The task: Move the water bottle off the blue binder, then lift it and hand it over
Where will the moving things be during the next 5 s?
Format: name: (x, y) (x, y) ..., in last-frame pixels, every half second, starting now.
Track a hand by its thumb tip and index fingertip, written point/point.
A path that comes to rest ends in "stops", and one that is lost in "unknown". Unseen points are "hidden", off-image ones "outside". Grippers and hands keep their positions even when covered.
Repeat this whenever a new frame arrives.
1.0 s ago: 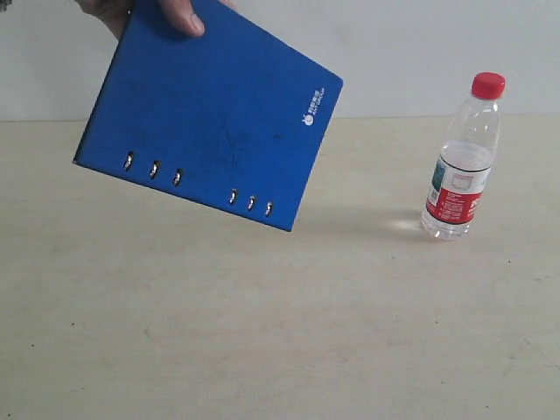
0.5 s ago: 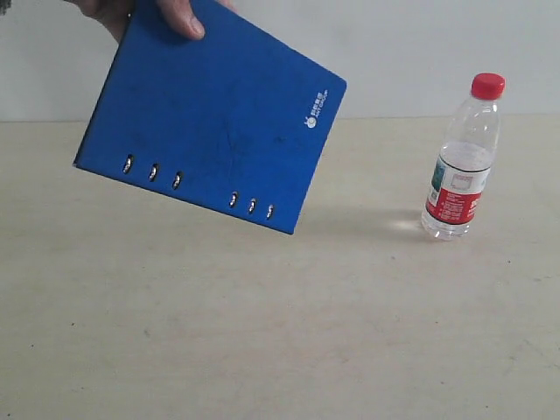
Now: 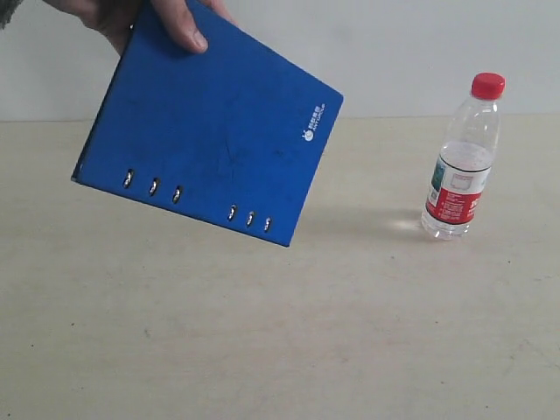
blue binder: (207, 119) (192, 114) (208, 125) (206, 124) (218, 111) (224, 110) (223, 108) (221, 116) (218, 119) (218, 122) (223, 125)
human hand: (205, 49)/(240, 31) (190, 47)/(225, 28) (208, 52)/(244, 32) (207, 55)/(243, 36) (216, 44)/(251, 23) (223, 43)/(257, 22) (221, 43)/(255, 22) (220, 51)/(251, 29) (217, 54)/(250, 32) (218, 56)/(250, 34) (223, 60)/(254, 38)

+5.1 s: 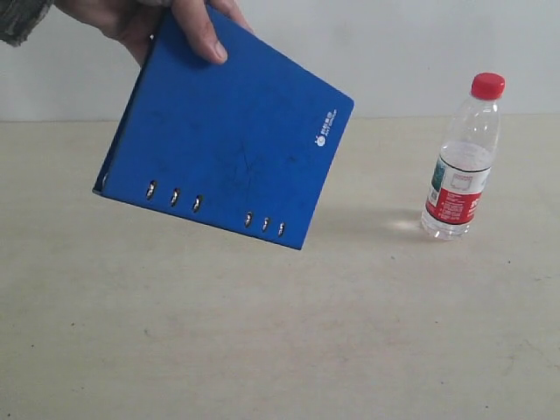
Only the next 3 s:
blue binder: (224, 125) (217, 122) (200, 91) (170, 62) (143, 36) (124, 23) (122, 66)
human hand: (224, 60)/(255, 39) (219, 57)/(249, 36) (201, 17)/(236, 6) outside outside outside (112, 0)/(153, 0)

